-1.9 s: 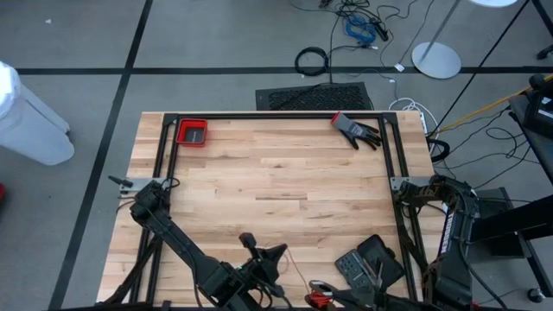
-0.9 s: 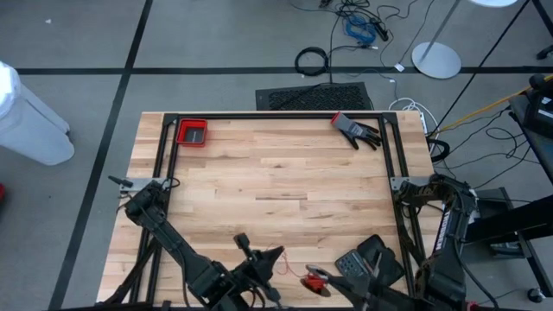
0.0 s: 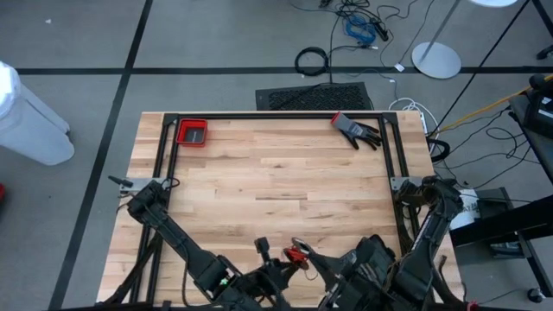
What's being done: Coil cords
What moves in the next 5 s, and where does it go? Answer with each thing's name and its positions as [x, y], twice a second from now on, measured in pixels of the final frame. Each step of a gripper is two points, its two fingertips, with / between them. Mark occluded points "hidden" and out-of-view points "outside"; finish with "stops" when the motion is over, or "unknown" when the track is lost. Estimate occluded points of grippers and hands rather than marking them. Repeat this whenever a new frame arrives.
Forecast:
spool of red wire: [297, 255] [295, 261] [293, 267] [289, 271] [287, 276] [285, 291] [285, 276] [281, 275] [279, 278] [282, 287] [291, 297]
loose red wire: [307, 272] [294, 279] [281, 286] [290, 286] [280, 282] [280, 265] [272, 280] stops
robot's left gripper: [304, 260]/[304, 260] [298, 270]/[298, 270] [272, 288]/[272, 288] [285, 280]/[285, 280] [275, 282]/[275, 282] [274, 276]/[274, 276] [278, 289]/[278, 289] [290, 287]/[290, 287] [297, 286]/[297, 286] [292, 277]/[292, 277] [274, 281]/[274, 281]
robot's right gripper: [309, 253]/[309, 253] [305, 259]/[305, 259] [305, 264]/[305, 264] [298, 268]/[298, 268] [297, 271]/[297, 271] [294, 286]/[294, 286] [293, 269]/[293, 269] [288, 266]/[288, 266] [287, 270]/[287, 270] [287, 281]/[287, 281] [297, 290]/[297, 290]

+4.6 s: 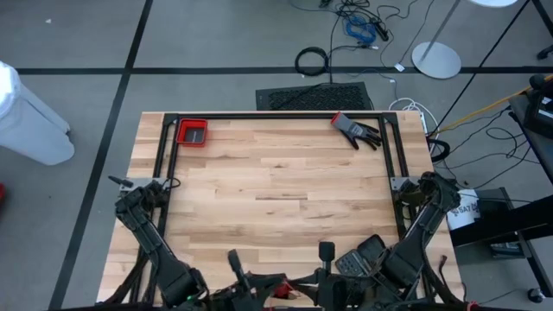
spool of red wire: [283, 290] [294, 299] [300, 303] [297, 290] [297, 283] [302, 290] [305, 291] [309, 294] [313, 297] stops
loose red wire: [274, 284] [275, 286] [274, 294] [274, 278] [278, 276] [280, 290] [277, 296] [279, 297] stops
robot's left gripper: [287, 276]/[287, 276] [272, 284]/[272, 284] [269, 289]/[269, 289] [285, 278]/[285, 278] [299, 271]/[300, 275] [287, 284]/[289, 295] [272, 302]/outside [275, 286]/[276, 296] stops
robot's right gripper: [289, 283]/[289, 283] [299, 292]/[299, 292] [307, 300]/[307, 300] [306, 282]/[306, 282] [304, 277]/[304, 277] [311, 283]/[311, 283] [313, 284]/[313, 284] [315, 287]/[315, 287] [322, 292]/[322, 292] stops

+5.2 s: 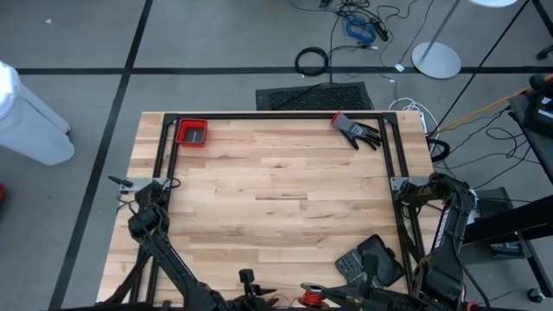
spool of red wire: [313, 297] [313, 297] [306, 284] [303, 221] [311, 162] [308, 159] [314, 165] [321, 161] [318, 163] [315, 166] [313, 169]
loose red wire: [283, 300] [283, 301] [283, 293] [283, 239] [284, 192] [282, 185] [293, 190] [296, 188] [287, 190] [278, 191] [270, 192]
robot's left gripper: [276, 290]/[278, 298] [277, 293]/[277, 294] [273, 276]/[273, 276] [272, 244]/[272, 244] [270, 194]/[270, 194] [271, 189]/[271, 190] [278, 192]/[278, 192] [286, 188]/[286, 188] [293, 187]/[293, 187] [281, 170]/[281, 170] [279, 165]/[279, 165]
robot's right gripper: [322, 291]/[322, 291] [322, 291]/[322, 291] [314, 279]/[314, 279] [310, 218]/[310, 218] [317, 159]/[317, 159] [311, 155]/[311, 155] [318, 161]/[318, 161] [327, 156]/[327, 156] [323, 155]/[323, 155] [318, 163]/[318, 163] [318, 162]/[318, 162]

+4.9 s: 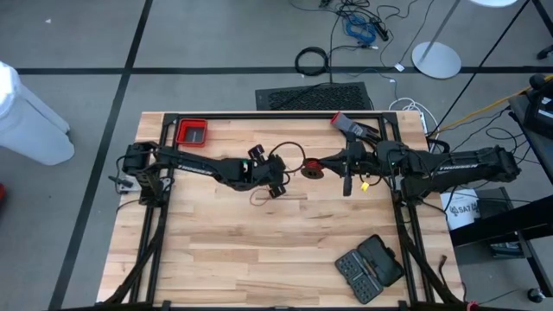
spool of red wire: [313, 168] [312, 170] [311, 171] [311, 172] [311, 172] [311, 172] [311, 172] [311, 172] [309, 172] [304, 168] [299, 163]
loose red wire: [270, 192] [272, 192] [274, 191] [275, 190] [275, 190] [275, 190] [276, 191] [276, 191] [279, 189] [282, 187] [284, 186]
robot's left gripper: [278, 166]/[279, 166] [284, 174]/[284, 174] [281, 184]/[285, 192] [282, 187]/[285, 198] [291, 189]/[294, 199] [292, 186]/[295, 196] [294, 186]/[297, 195] [295, 189]/[296, 190] [298, 179]/[298, 179] [303, 177]/[303, 177] [305, 176]/[305, 176]
robot's right gripper: [318, 162]/[318, 162] [316, 163]/[316, 163] [315, 165]/[315, 165] [315, 165]/[315, 165] [315, 165]/[315, 165] [315, 165]/[315, 165] [316, 165]/[316, 165] [316, 165]/[316, 165] [314, 164]/[314, 164] [305, 161]/[305, 161] [302, 156]/[302, 156]

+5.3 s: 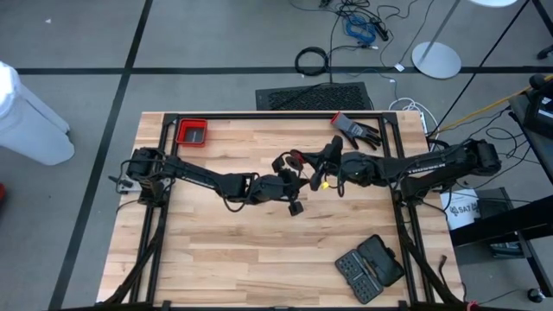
spool of red wire: [296, 160] [299, 159] [299, 166] [298, 173] [298, 178] [300, 180] stops
loose red wire: [285, 186] [284, 186] [275, 189] [270, 191] stops
robot's left gripper: [309, 180]/[309, 180] [306, 180]/[306, 180] [301, 175]/[301, 175] [289, 170]/[289, 170] [287, 176]/[287, 176] [285, 185]/[285, 186] [285, 190]/[285, 191] [284, 192]/[284, 198] [282, 191]/[283, 201] [276, 188]/[277, 198] [267, 193]/[268, 202]
robot's right gripper: [302, 155]/[302, 155] [305, 154]/[305, 154] [304, 161]/[304, 161] [301, 170]/[301, 170] stops

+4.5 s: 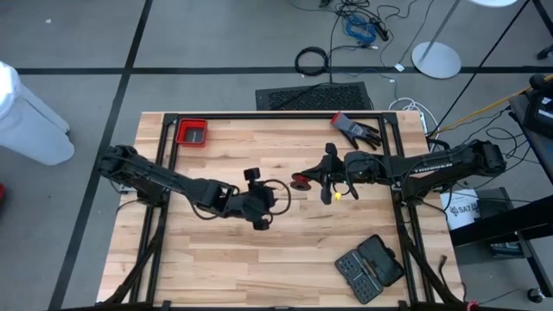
spool of red wire: [301, 181] [301, 182] [301, 182] [301, 182] [300, 182] [300, 182] [298, 181] [295, 180] [291, 179] [287, 179] [284, 178]
robot's left gripper: [276, 188]/[277, 198] [267, 193]/[268, 202] [265, 193]/[266, 202] [263, 189]/[264, 196] [264, 188]/[265, 195] [264, 191]/[264, 191] [268, 187]/[268, 187] [274, 185]/[274, 185] [283, 187]/[283, 188] [285, 181]/[285, 181] [287, 182]/[287, 182]
robot's right gripper: [301, 173]/[301, 173] [301, 173]/[301, 173] [301, 174]/[301, 174] [301, 174]/[301, 174] [301, 174]/[301, 174] [301, 174]/[301, 174] [299, 174]/[299, 174] [298, 173]/[298, 173] [295, 169]/[295, 169] [291, 171]/[291, 171] [285, 169]/[285, 169]

